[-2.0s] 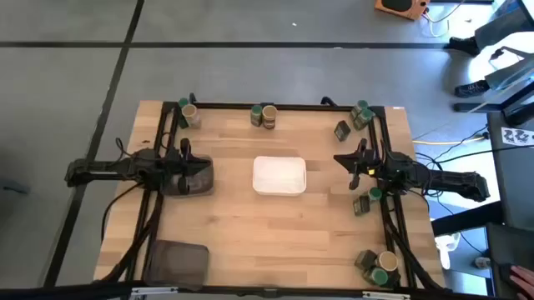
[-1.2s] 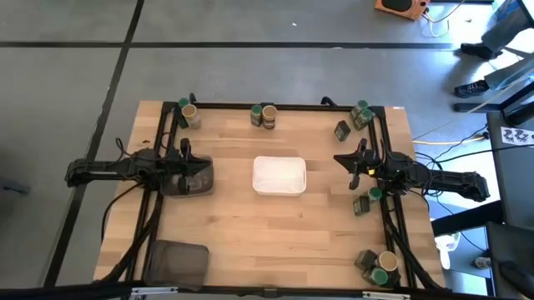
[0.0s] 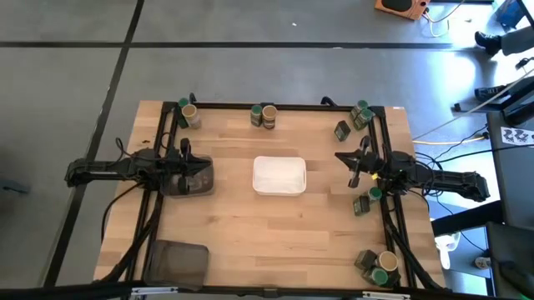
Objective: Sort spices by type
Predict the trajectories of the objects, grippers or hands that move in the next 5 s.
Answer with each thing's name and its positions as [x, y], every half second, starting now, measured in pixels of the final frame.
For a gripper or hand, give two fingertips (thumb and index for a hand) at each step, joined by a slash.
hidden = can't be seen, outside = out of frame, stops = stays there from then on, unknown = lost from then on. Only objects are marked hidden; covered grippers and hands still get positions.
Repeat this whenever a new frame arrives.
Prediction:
small dark spice tin: [342, 131] [342, 131] [342, 131] [342, 131] [342, 131] [342, 131] [342, 131] [340, 130] [328, 129] [309, 135] [291, 157]
robot's left gripper: [211, 163]/[211, 164] [211, 163]/[211, 163] [202, 144]/[203, 145] [196, 128]/[197, 129] [194, 124]/[195, 124] [196, 125]/[197, 126] stops
robot's right gripper: [335, 154]/[335, 154] [338, 147]/[338, 146] [351, 128]/[351, 128] [344, 115]/[345, 115] [340, 114]/[340, 113] [337, 119]/[346, 116] [337, 126]/[350, 121] [336, 133]/[347, 128] [336, 130]/[340, 127] [305, 140]/[307, 135] [292, 168]/[292, 162]

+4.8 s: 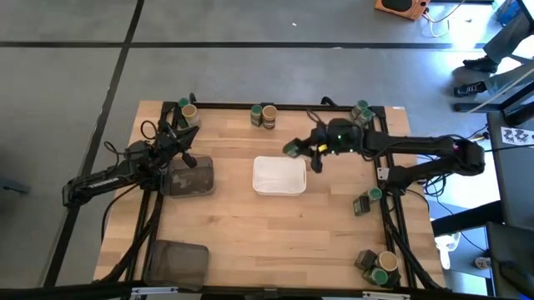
small dark spice tin: [293, 148] [288, 169] [290, 168] stops
robot's right gripper: [294, 155]/[295, 149] [290, 172]/[291, 166] [292, 171]/[293, 164] [292, 169]/[294, 157] [306, 179]/[310, 168] [319, 199]/[326, 189] [345, 210]/[358, 206] [357, 208]/[371, 206] [357, 208]/[370, 206] [357, 209]/[364, 207] [345, 206]/[352, 203]

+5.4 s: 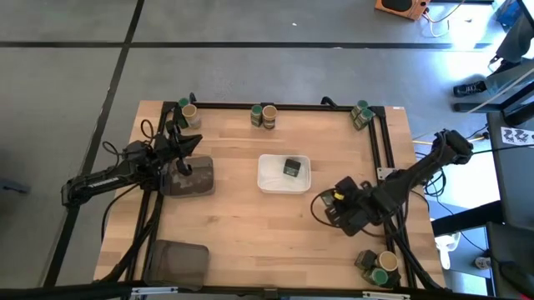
small dark spice tin: [330, 197] [303, 180] [289, 174] [288, 176] [291, 177] stops
human hand: outside outside outside outside outside outside outside [302, 297]/[308, 285] [298, 294]/[303, 281] [296, 292]/[301, 280] [291, 287]/[298, 279]
robot's left gripper: [201, 136]/[202, 137] [201, 136]/[202, 137] [202, 136]/[202, 137] [204, 137]/[204, 138] [204, 136]/[204, 137] [201, 131]/[205, 138] [196, 123]/[204, 134] stops
robot's right gripper: [331, 201]/[336, 196] [308, 183]/[312, 177] [295, 177]/[297, 170] [296, 180]/[298, 173] [296, 182]/[298, 171] [300, 163]/[302, 148] [284, 128]/[289, 116] [268, 117]/[278, 101] [265, 117]/[274, 103] [264, 119]/[274, 105] [263, 120]/[272, 108]

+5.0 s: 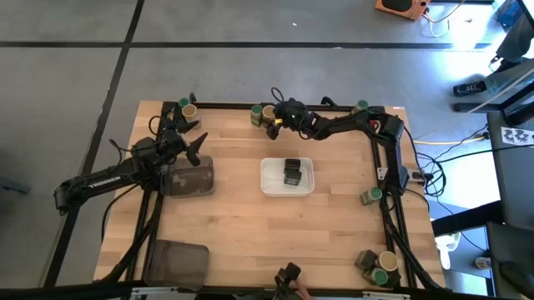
spice jar with tan lid: [270, 117] [267, 119] [254, 132] [240, 146] stops
robot's left gripper: [199, 122]/[207, 133] [200, 122]/[208, 134] [203, 125]/[210, 137] [213, 131]/[219, 143] [222, 133]/[227, 146] [236, 136]/[239, 149] [241, 135]/[244, 148] [243, 137]/[246, 149] [243, 130]/[246, 143] [240, 129]/[245, 145] [239, 131]/[245, 148]
robot's right gripper: [263, 120]/[272, 108] [263, 119]/[270, 108] [244, 139]/[249, 127] [235, 150]/[239, 137] [235, 152]/[239, 137] [248, 148]/[252, 129] [267, 150]/[271, 131] stops

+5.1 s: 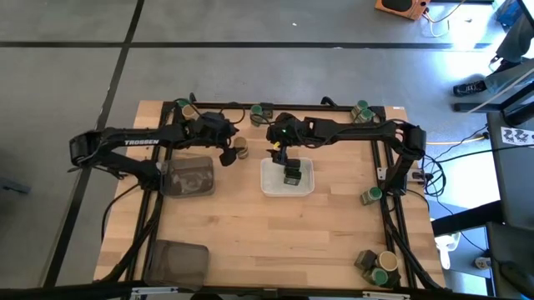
spice jar with tan lid: [241, 148] [241, 148] [229, 148] hidden hidden hidden hidden hidden [201, 166] stops
robot's left gripper: [240, 131]/[245, 149] [243, 137]/[247, 152] [231, 138]/[236, 150] [202, 148]/[208, 159] [200, 155]/[207, 165] [201, 156]/[210, 166] [202, 155]/[211, 166] [203, 146]/[215, 160] [192, 115]/[209, 127] [183, 107]/[202, 112] [183, 107]/[203, 110]

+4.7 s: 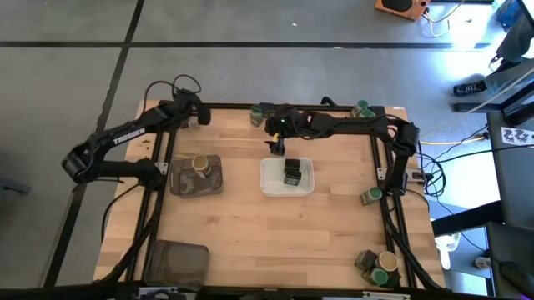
spice jar with tan lid: [192, 116] [192, 116] [192, 116] [192, 116] [192, 116] [192, 116] [192, 116] hidden hidden [209, 145] [214, 166]
robot's left gripper: [182, 105]/[201, 109] [183, 107]/[202, 110] [183, 109]/[202, 112] [189, 112]/[207, 118] [191, 110]/[208, 115] [194, 112]/[209, 117] [196, 111]/[208, 116] [201, 113]/[212, 120] [197, 116]/[209, 124] [211, 136]/[216, 146] [212, 156]/[216, 168]

